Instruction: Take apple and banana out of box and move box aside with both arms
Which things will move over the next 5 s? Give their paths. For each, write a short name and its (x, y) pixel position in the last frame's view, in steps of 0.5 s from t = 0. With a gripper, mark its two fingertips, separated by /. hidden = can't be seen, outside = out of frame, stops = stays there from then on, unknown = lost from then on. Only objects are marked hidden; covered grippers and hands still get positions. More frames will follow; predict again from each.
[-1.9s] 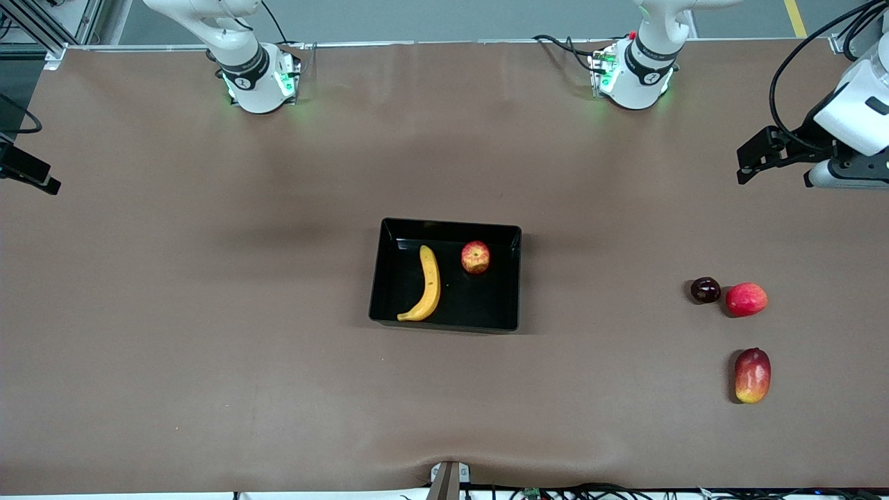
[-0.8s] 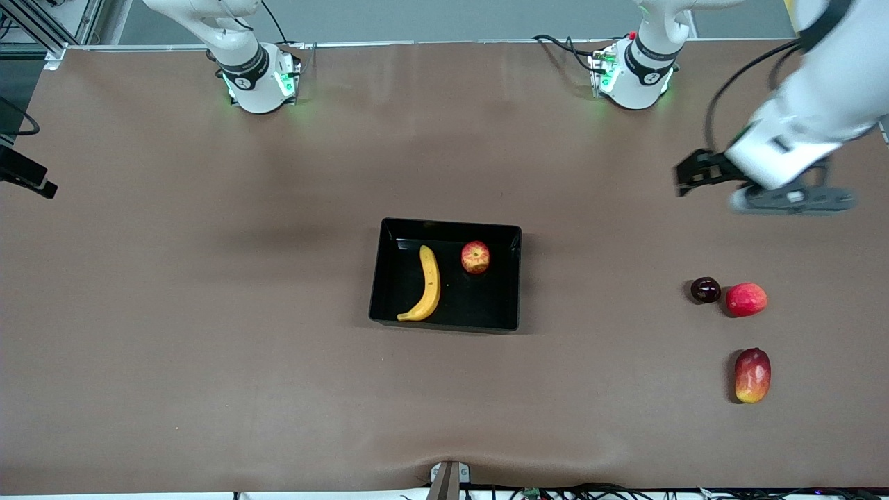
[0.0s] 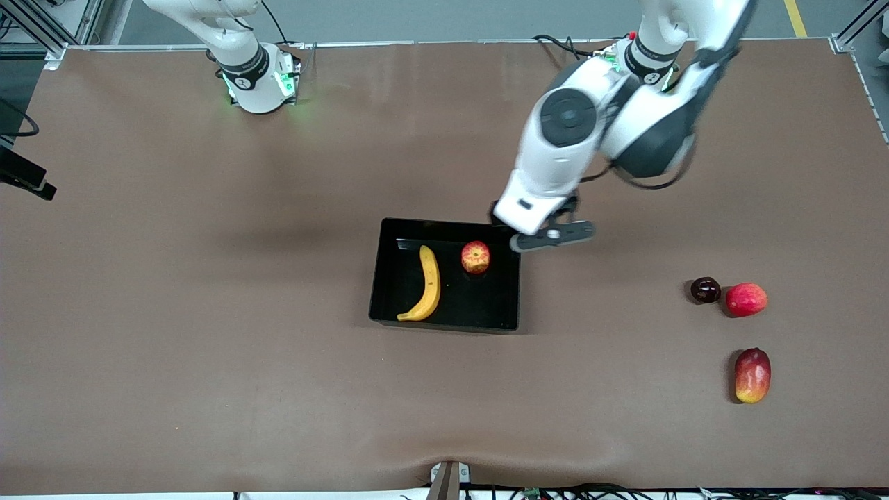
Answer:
red-yellow apple: (475, 257) (475, 257) (475, 257) (475, 257) (478, 258) (508, 270) (591, 298) (656, 324) (668, 331) (677, 335) (679, 333)
robot's left gripper: (508, 227)/(553, 218) (462, 244)/(500, 234) (455, 254)/(491, 245) (457, 255)/(490, 247) (461, 260)/(487, 253) (487, 261)/(518, 253) (578, 291)/(612, 286) (648, 320)/(679, 316) (657, 332)/(686, 328) (666, 333)/(696, 329) (672, 338)/(713, 333)
robot's right gripper: outside/(51, 195) outside/(49, 197) outside/(49, 198) outside/(50, 198) outside/(53, 199) (24, 212)/(79, 217) (46, 221)/(100, 224) stops

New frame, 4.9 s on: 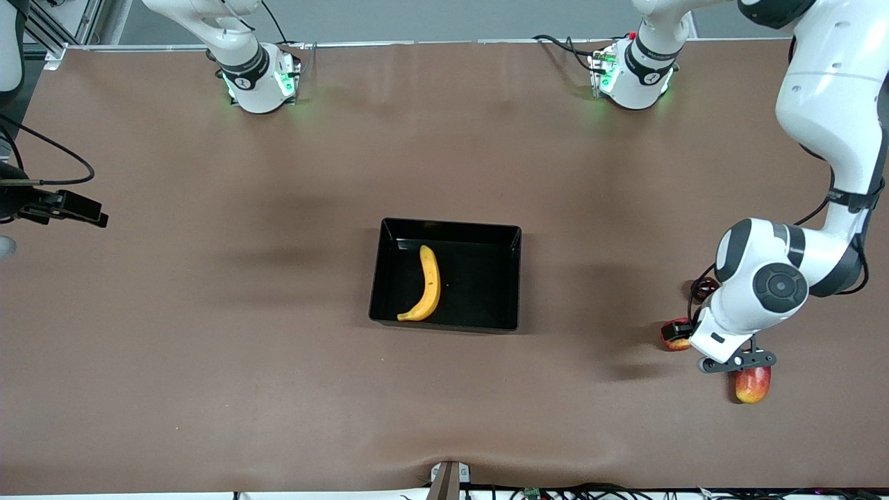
robot's left gripper: (672, 337)/(713, 332) (606, 322)/(648, 317) (488, 271)/(530, 275) (438, 254)/(477, 259) (419, 257)/(455, 261) (413, 262)/(449, 263) (416, 268)/(452, 267) (418, 269)/(453, 267) (424, 271)/(444, 270) stops
robot's right gripper: (51, 219)/(104, 222) (51, 219)/(104, 222) (50, 219)/(103, 222) (51, 219)/(104, 222) (53, 218)/(106, 220) (79, 228)/(129, 229) (125, 232)/(171, 235) (148, 235)/(193, 236) (153, 239)/(197, 240) stops

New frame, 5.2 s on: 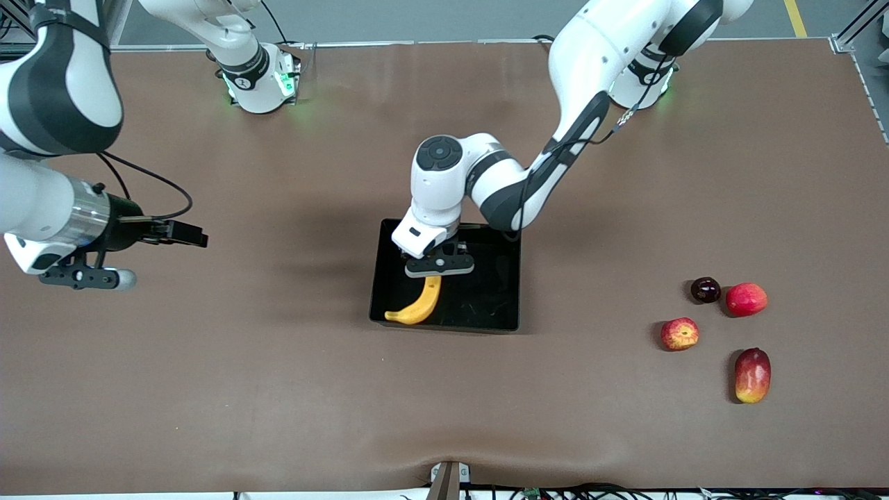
yellow banana: (421, 296) (489, 343) (610, 372) (692, 376) (702, 376) stops
black rectangular box: (446, 275) (446, 275) (446, 275) (446, 275) (441, 276) (396, 282) (291, 283) (196, 282) (187, 274) stops
robot's left gripper: (424, 275)/(440, 274) (488, 314)/(506, 313) (611, 342)/(631, 345) (700, 356)/(718, 361) (706, 361)/(723, 365) (710, 359)/(726, 363) (704, 358)/(745, 368) (713, 350)/(760, 362) (726, 332)/(777, 337) (746, 300)/(804, 299) (763, 241)/(828, 238)
robot's right gripper: (161, 239)/(205, 241) (234, 257)/(278, 260) (342, 274)/(382, 277) (363, 285)/(386, 286) (375, 288)/(377, 288) (319, 293)/(321, 293) (186, 296)/(189, 297) (117, 295)/(119, 295) (117, 291)/(119, 291) (111, 293)/(124, 291) (50, 332)/(91, 316)

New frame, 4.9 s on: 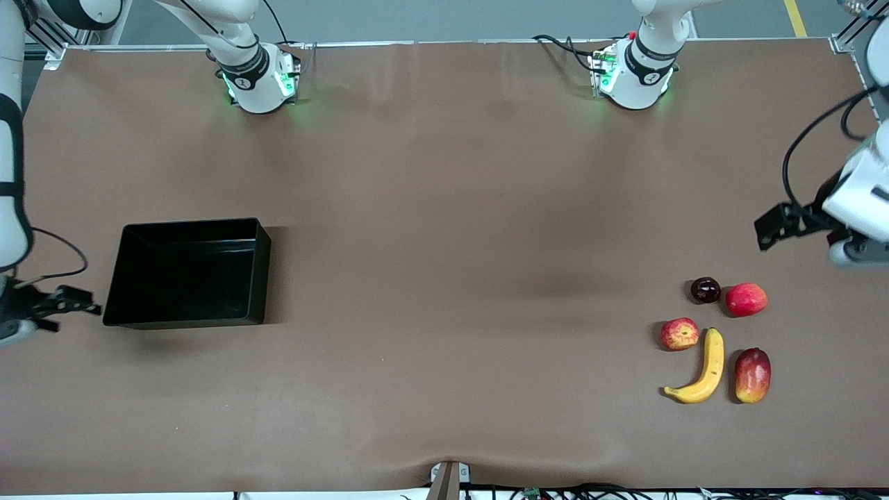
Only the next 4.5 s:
robot's left gripper: (762, 248)/(826, 245) (756, 196)/(821, 194) (760, 176)/(824, 172) (755, 169)/(819, 167) (744, 167)/(807, 166) (739, 167)/(801, 168) (739, 167)/(801, 168) (740, 168)/(803, 168) (740, 167)/(803, 167) (750, 166)/(813, 167)
robot's right gripper: (61, 327)/(99, 312) outside/(19, 341) outside/(56, 295) (24, 206)/(82, 202) (17, 168)/(75, 167) (17, 173)/(74, 175) (19, 165)/(77, 167) (12, 159)/(71, 161) (5, 157)/(64, 160) (3, 157)/(63, 160)

